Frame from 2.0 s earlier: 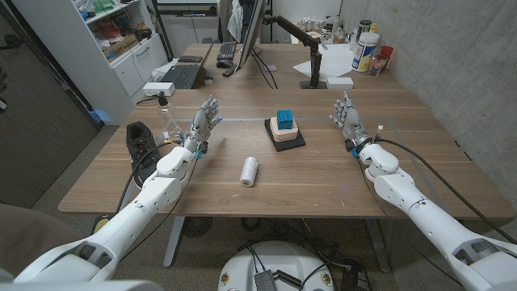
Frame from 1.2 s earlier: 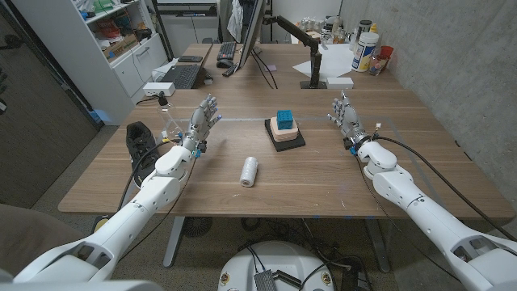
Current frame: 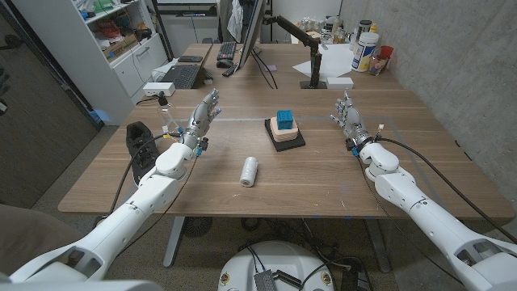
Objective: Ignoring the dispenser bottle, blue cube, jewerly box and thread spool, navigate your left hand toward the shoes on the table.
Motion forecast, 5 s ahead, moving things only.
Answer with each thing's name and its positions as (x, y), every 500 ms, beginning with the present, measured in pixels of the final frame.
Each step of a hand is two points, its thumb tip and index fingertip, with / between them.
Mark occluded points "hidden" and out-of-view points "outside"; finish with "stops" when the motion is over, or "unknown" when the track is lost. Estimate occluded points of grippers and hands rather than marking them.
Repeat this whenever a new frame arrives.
left robot hand: (220, 110)/(216, 90) (215, 107)/(216, 89) (214, 95)/(213, 84) (213, 88)/(210, 81) (211, 87)/(206, 80) (209, 88)/(199, 81) (207, 90)/(194, 81) (203, 92)/(188, 82) (199, 94)/(182, 83) (195, 96)/(175, 84) (188, 100)/(166, 89)
right robot hand: (331, 116)/(346, 91) (333, 116)/(347, 91) (334, 115)/(347, 91) (336, 115)/(347, 91) (336, 115)/(347, 91) (337, 116)/(347, 92) (339, 117)/(349, 92) stops

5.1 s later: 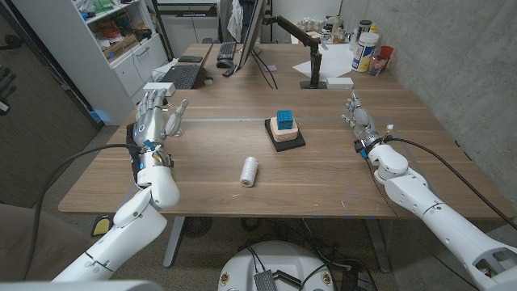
left robot hand: (186, 101)/(164, 90) (177, 104)/(154, 93) (170, 105)/(145, 95) (164, 106)/(139, 98) (157, 108)/(132, 101) (153, 107)/(128, 100) (152, 106)/(127, 96) (153, 109)/(129, 98) (153, 112)/(132, 100) (152, 114)/(131, 103) (151, 116)/(130, 105)

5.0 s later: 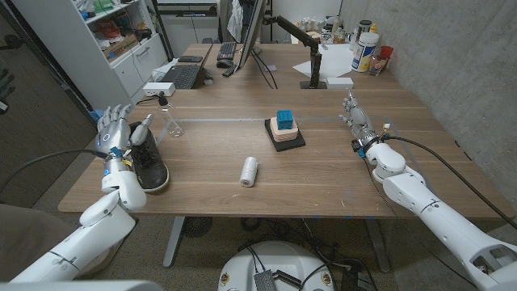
left robot hand: (151, 116)/(130, 105) (153, 117)/(132, 106) (154, 118)/(132, 109) (155, 121)/(133, 112) (155, 122)/(133, 113) (156, 122)/(134, 114) (156, 123)/(136, 114) (158, 124)/(137, 116) (161, 126)/(140, 118) stops

